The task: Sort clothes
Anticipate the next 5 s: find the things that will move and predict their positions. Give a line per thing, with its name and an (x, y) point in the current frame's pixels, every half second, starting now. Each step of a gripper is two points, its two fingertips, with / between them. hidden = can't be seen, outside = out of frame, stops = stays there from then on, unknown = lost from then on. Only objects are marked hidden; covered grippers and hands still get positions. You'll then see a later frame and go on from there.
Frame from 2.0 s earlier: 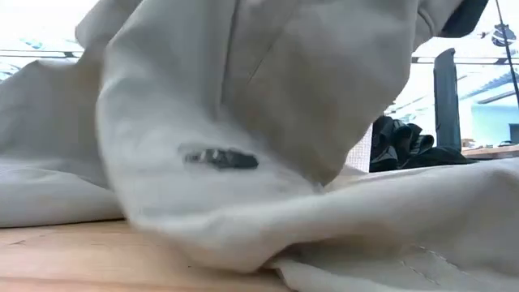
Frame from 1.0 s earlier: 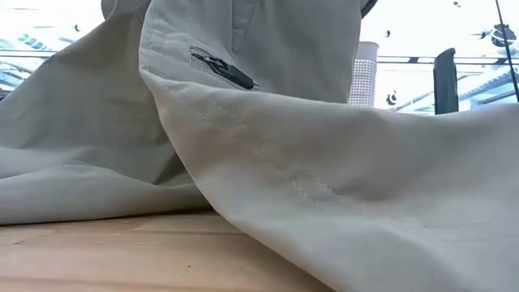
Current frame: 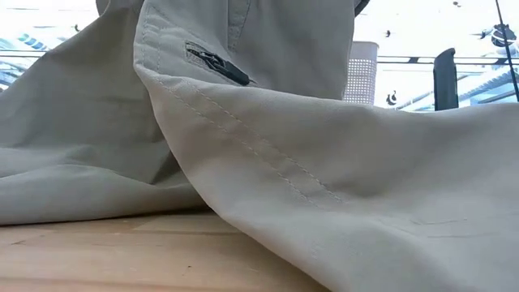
beige zippered garment: (258, 132) (257, 132) (257, 132) (257, 135) (259, 141) (259, 144) (259, 144) (259, 144) (210, 80) (129, 84) (139, 112)

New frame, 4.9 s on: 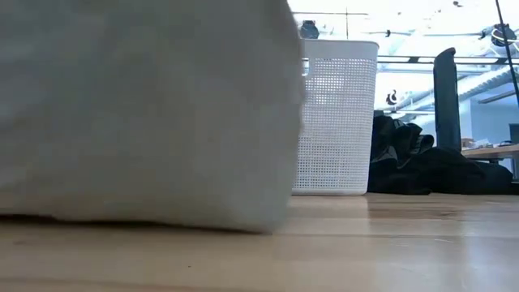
beige zippered garment: (142, 109) (128, 123) (117, 137) (114, 151) (115, 160) (116, 158) stops
left gripper: outside outside outside (24, 53)/(32, 47) outside outside outside outside outside outside (0, 92)/(17, 83)
right gripper: outside outside (195, 45)/(200, 50) (170, 106)/(177, 111) (157, 145)/(163, 150) (159, 143)/(177, 152) (199, 93)/(216, 102) (225, 29)/(242, 37) outside outside outside

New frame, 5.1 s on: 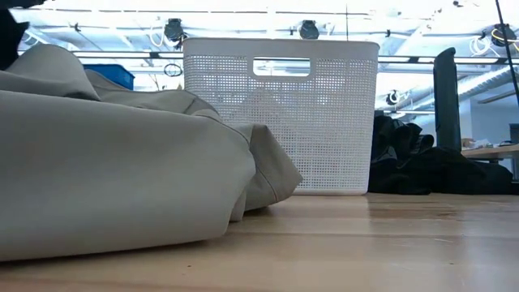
beige zippered garment: (118, 157) (118, 159) (118, 157) (134, 169) (139, 172) (162, 172) (162, 144) (227, 57) (255, 17) (266, 28) (271, 63)
left gripper: (0, 93)/(18, 84) (0, 96)/(15, 88) (4, 130)/(32, 123) (4, 182)/(36, 178) (18, 177)/(26, 175) (45, 138)/(53, 136) outside outside outside outside outside

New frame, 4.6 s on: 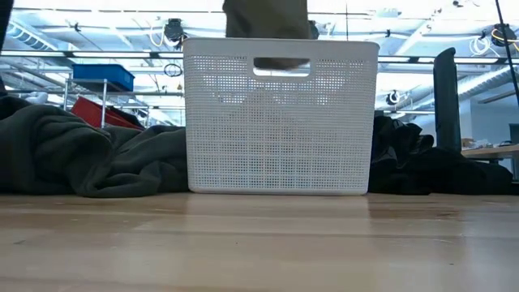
beige zippered garment: (268, 32) (272, 71) (277, 109) (276, 112) (275, 115) stops
left gripper: outside outside (255, 114)/(264, 114) (242, 107)/(258, 107) (228, 100)/(253, 100) (215, 93)/(247, 93) (188, 35)/(218, 38) (138, 8)/(167, 16) (54, 30)/(84, 42) (15, 67)/(42, 79) (42, 131)/(61, 132)

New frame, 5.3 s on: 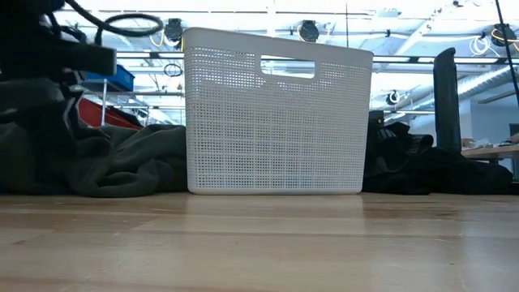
beige zippered garment: (274, 118) (278, 118) (294, 118) hidden hidden hidden hidden hidden hidden hidden hidden
dark green sweatshirt: (88, 156) (91, 141) (126, 103) (219, 130) (195, 122) (199, 134) (201, 141) (202, 149) (235, 147) (247, 144) (243, 142)
white perforated laundry basket: (276, 114) (278, 114) (286, 114) (286, 114) (286, 114) hidden hidden hidden hidden hidden hidden
left gripper: (58, 169)/(73, 164) (68, 146)/(77, 144) outside outside outside outside outside outside outside outside outside

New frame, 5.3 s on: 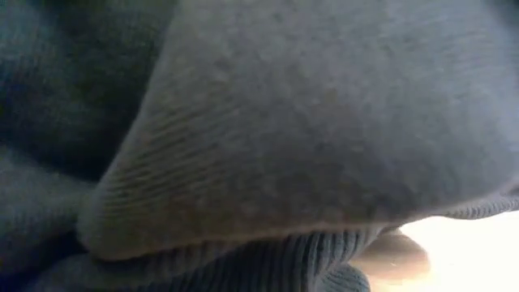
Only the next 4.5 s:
dark green sweatshirt: (243, 142) (237, 138) (231, 134) (231, 137) (231, 138) (231, 138) (215, 117) (189, 83) (162, 49) (174, 93)

